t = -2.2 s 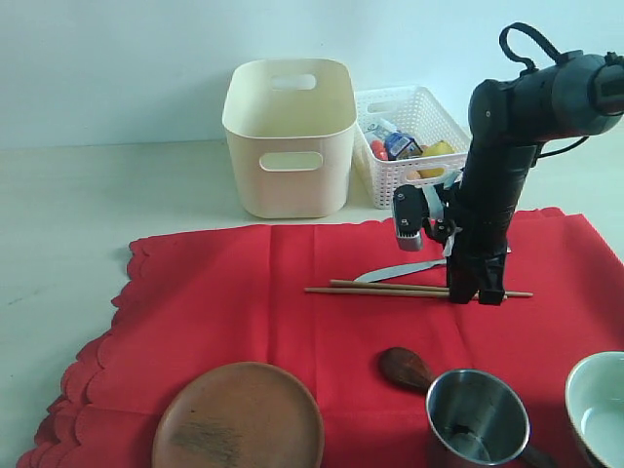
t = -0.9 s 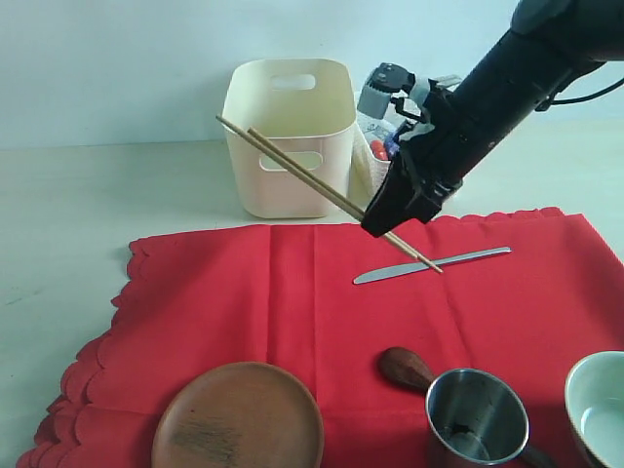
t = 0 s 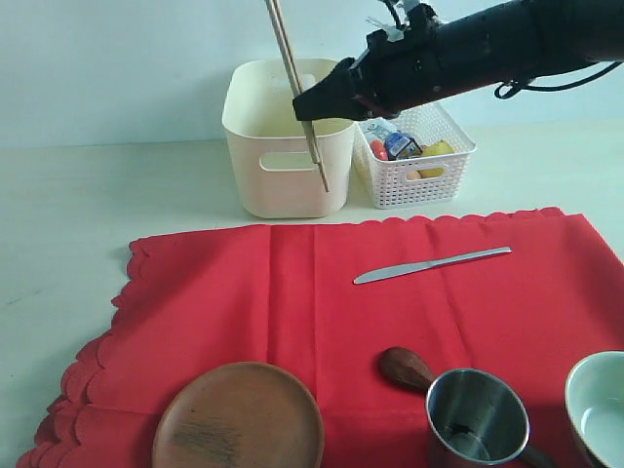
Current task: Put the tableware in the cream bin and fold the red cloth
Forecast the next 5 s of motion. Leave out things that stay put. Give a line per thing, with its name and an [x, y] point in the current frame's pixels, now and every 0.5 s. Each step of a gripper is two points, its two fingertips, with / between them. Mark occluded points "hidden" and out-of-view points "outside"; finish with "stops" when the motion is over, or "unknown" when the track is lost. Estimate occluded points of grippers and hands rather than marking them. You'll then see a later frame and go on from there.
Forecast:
pair of wooden chopsticks: [295, 86] [307, 47] [305, 57] [297, 72] [298, 110] [300, 137] stops
robot's right gripper: [295, 113]/[302, 112] [312, 21]/[321, 21] [301, 80]/[309, 78] [305, 120]/[312, 116] [296, 119]/[323, 105] [318, 66]/[354, 59] [421, 145]/[444, 138] [467, 245]/[485, 238] [484, 307]/[501, 299] [479, 345]/[494, 332] [480, 382]/[505, 355]

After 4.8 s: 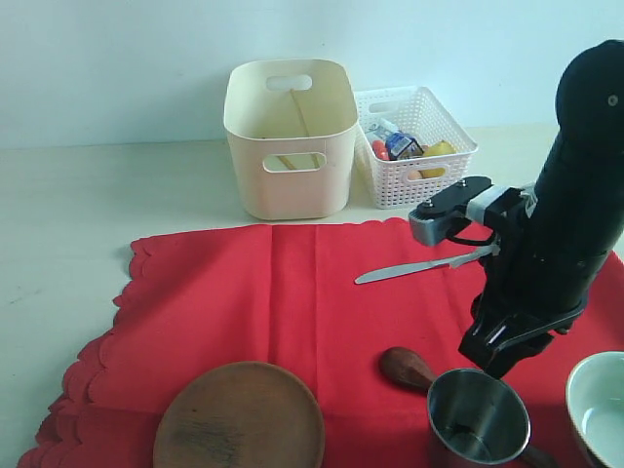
steel cup: [477, 423] [478, 422] [470, 398] [452, 338] [435, 297] [398, 235] [350, 132] [328, 97] [305, 106] [301, 110] [301, 139]
robot's right gripper: [485, 370]/[505, 348] [483, 408]/[507, 383] [493, 398]/[495, 396] [466, 317]/[468, 316] [447, 277]/[450, 275] [421, 230]/[423, 228] [364, 131]/[367, 130] [338, 83]/[341, 83] [316, 105]/[317, 104] [317, 102]/[318, 101] [319, 121]/[320, 120]

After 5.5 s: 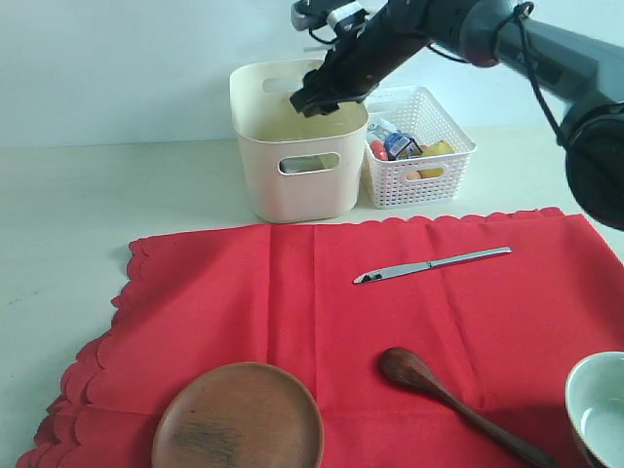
dark wooden spoon: [458, 405] [458, 405] [458, 405] [458, 405] [458, 405] [458, 405] [459, 406] [459, 404] [444, 352] [411, 262] [378, 168]
robot's right gripper: [304, 114]/[333, 99] [357, 53]/[375, 46] [435, 68]/[435, 68] [507, 200]/[508, 199] [444, 274]/[447, 273] [433, 385]/[446, 357] [442, 414]/[455, 386] [438, 402]/[445, 389] [425, 360]/[434, 349] [392, 258]/[402, 249] [381, 108]/[385, 107]

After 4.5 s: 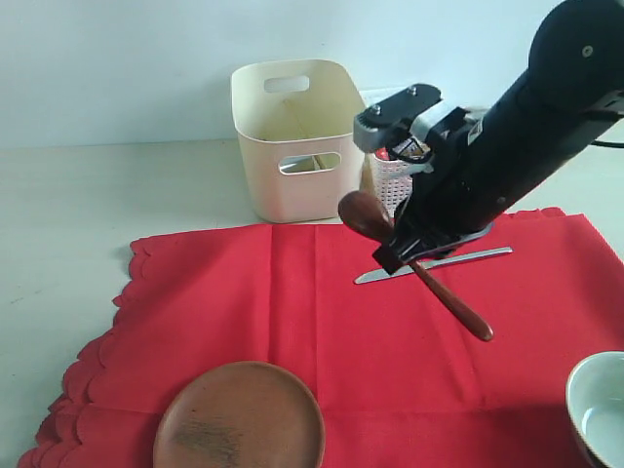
dark wooden spoon: [411, 262] [378, 168] [344, 73] [327, 73] [315, 109] hidden hidden hidden hidden hidden hidden
robot's right gripper: [392, 258]/[402, 249] [381, 108]/[385, 107] [335, 38]/[339, 38] [317, 56]/[320, 56] [313, 112]/[315, 110] [304, 124]/[318, 117] [321, 76]/[335, 74] [394, 135]/[394, 135] [420, 166]/[420, 165] [418, 173]/[419, 173] [386, 207]/[386, 207]

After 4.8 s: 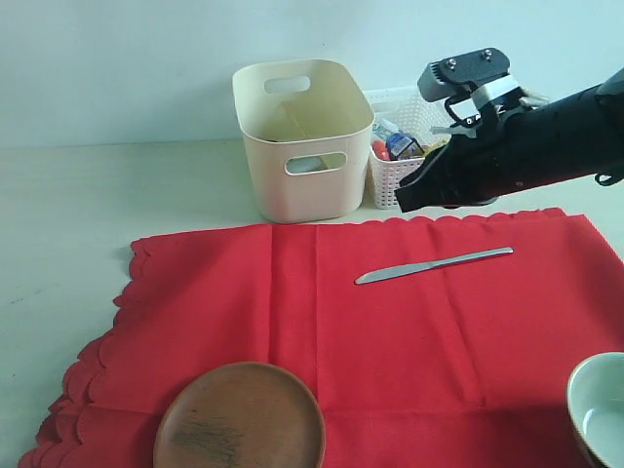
brown wooden plate: [238, 431] [238, 431] [238, 431] [238, 431] [237, 429] [232, 420] [228, 411] [229, 385] [245, 311] [241, 184] [267, 91]
robot's right gripper: [404, 188]/[404, 188] [367, 265]/[367, 265] [297, 356]/[326, 335] [279, 377]/[311, 363] [275, 404]/[305, 393] [294, 424]/[306, 419] [296, 405]/[300, 403] [288, 329]/[292, 328] [310, 276]/[313, 276] [306, 161]/[310, 162] [351, 29]/[355, 31]

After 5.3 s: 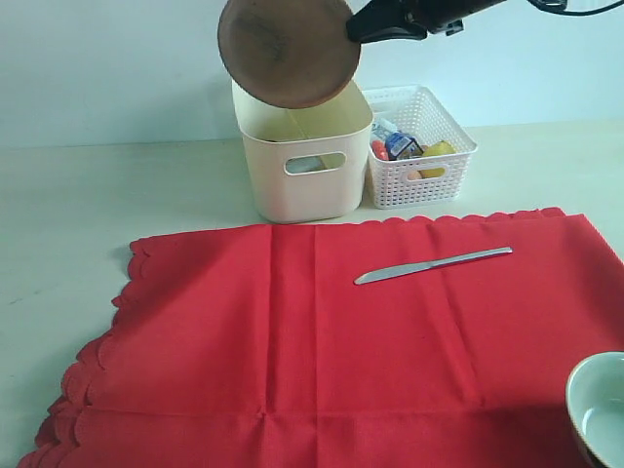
brown wooden plate: [289, 42] [311, 50] [309, 88] [290, 122] [291, 156] stops
pale green bowl: [614, 411] [614, 411] [614, 411] [614, 411] [614, 411] [614, 411] [614, 411] [614, 411] [614, 411] [614, 411] [598, 407]
robot's right gripper: [350, 30]/[354, 32] [369, 46]/[373, 48] [349, 78]/[353, 79] [328, 97]/[334, 96] [346, 60]/[373, 56] [424, 151]/[444, 146] [528, 216]/[548, 207] outside [602, 361]/outside outside [606, 391]/[618, 352]

